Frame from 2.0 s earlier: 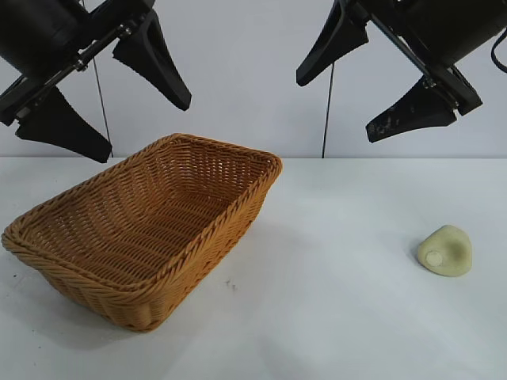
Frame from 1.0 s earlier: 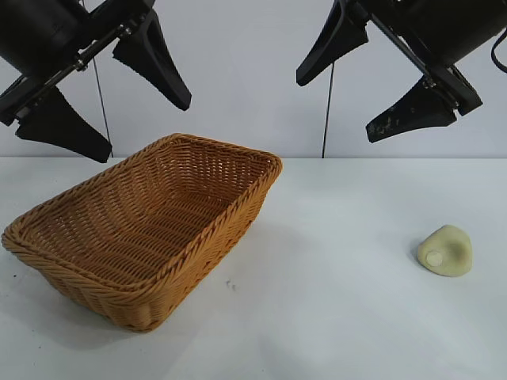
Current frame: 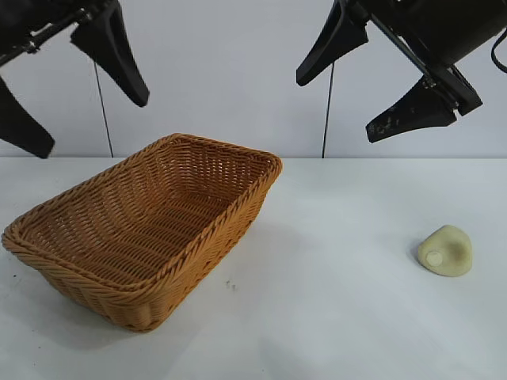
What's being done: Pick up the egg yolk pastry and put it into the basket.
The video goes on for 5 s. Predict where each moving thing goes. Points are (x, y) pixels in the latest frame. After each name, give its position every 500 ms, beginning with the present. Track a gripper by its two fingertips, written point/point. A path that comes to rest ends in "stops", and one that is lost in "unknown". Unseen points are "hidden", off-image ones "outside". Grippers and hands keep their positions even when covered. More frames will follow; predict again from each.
brown wicker basket: (144, 230) (144, 230) (144, 230) (144, 230) (144, 230) (144, 230) (149, 229) (159, 228) (194, 188) (223, 194) (220, 203)
robot's left gripper: (77, 145)/(138, 110) (3, 200)/(85, 155) (10, 203)/(82, 155) outside/(66, 176) outside/(59, 201) (48, 309)/(101, 257) (74, 310)/(108, 273) (81, 300)/(88, 293) (96, 232)/(104, 226) (114, 210)/(122, 207) (115, 209)/(123, 206)

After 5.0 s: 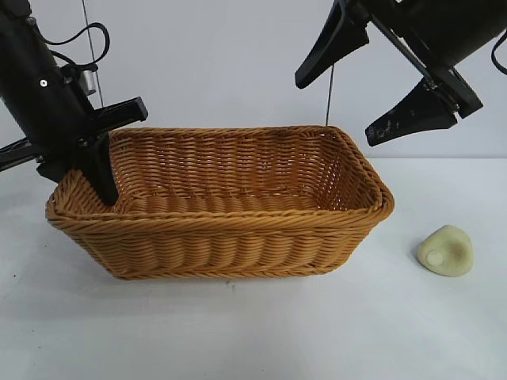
brown wicker basket: (220, 203) (219, 239) (219, 246) stops
robot's left gripper: (115, 209)/(123, 206) (119, 247)/(126, 245) (120, 254)/(132, 250) (99, 254)/(150, 236) (71, 145)/(123, 137) (24, 123)/(76, 126) outside/(7, 108) outside outside stops

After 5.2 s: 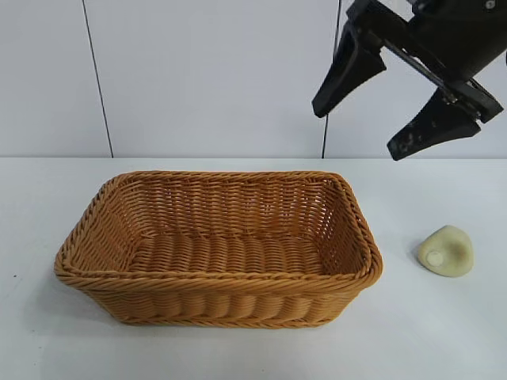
pale yellow egg yolk pastry: (445, 251) (445, 251) (445, 251) (445, 251) (448, 251) (457, 209) (428, 149) (349, 132) (238, 165) (216, 238) (215, 251)
robot's right gripper: (321, 124)/(370, 157) (418, 145)/(479, 155) (439, 176)/(499, 186) (421, 260)/(475, 266) (440, 269)/(464, 271) (455, 255)/(466, 255) (452, 138)/(463, 138) (333, 146)/(343, 146) (226, 180)/(237, 179) (208, 252)/(219, 250) (186, 250)/(238, 240)

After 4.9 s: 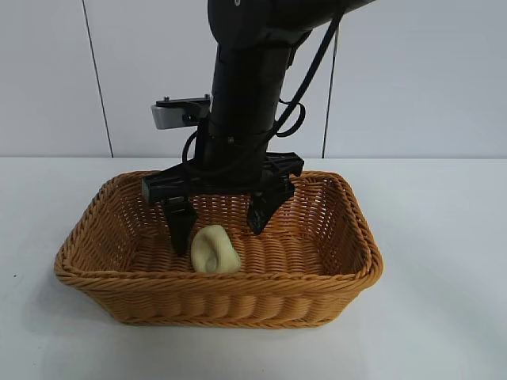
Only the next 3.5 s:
robot's right gripper: (188, 255)/(237, 245) (183, 164)/(237, 155) (230, 115)/(280, 110) (362, 98)/(410, 97) (435, 96)/(486, 97) (465, 120)/outside outside outside

